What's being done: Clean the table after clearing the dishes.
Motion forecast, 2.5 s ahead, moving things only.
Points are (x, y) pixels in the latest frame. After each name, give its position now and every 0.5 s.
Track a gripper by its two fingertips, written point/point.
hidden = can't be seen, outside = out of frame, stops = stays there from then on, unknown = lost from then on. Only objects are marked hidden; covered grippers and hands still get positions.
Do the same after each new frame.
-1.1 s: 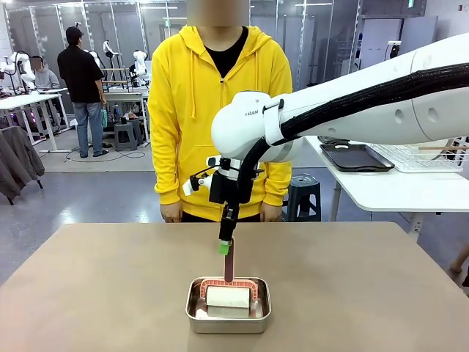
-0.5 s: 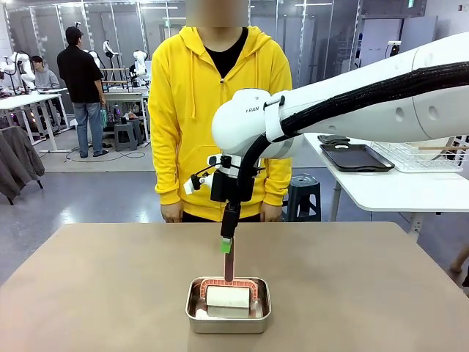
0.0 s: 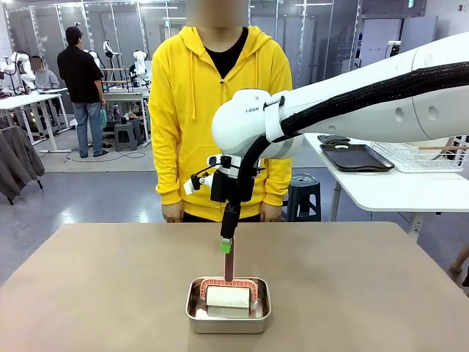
robot's right gripper: (229, 237)/(224, 250) (229, 237)/(224, 250) (235, 225)/(226, 237) (261, 204)/(245, 198) (343, 203)/(332, 184) (443, 226)/(436, 199)

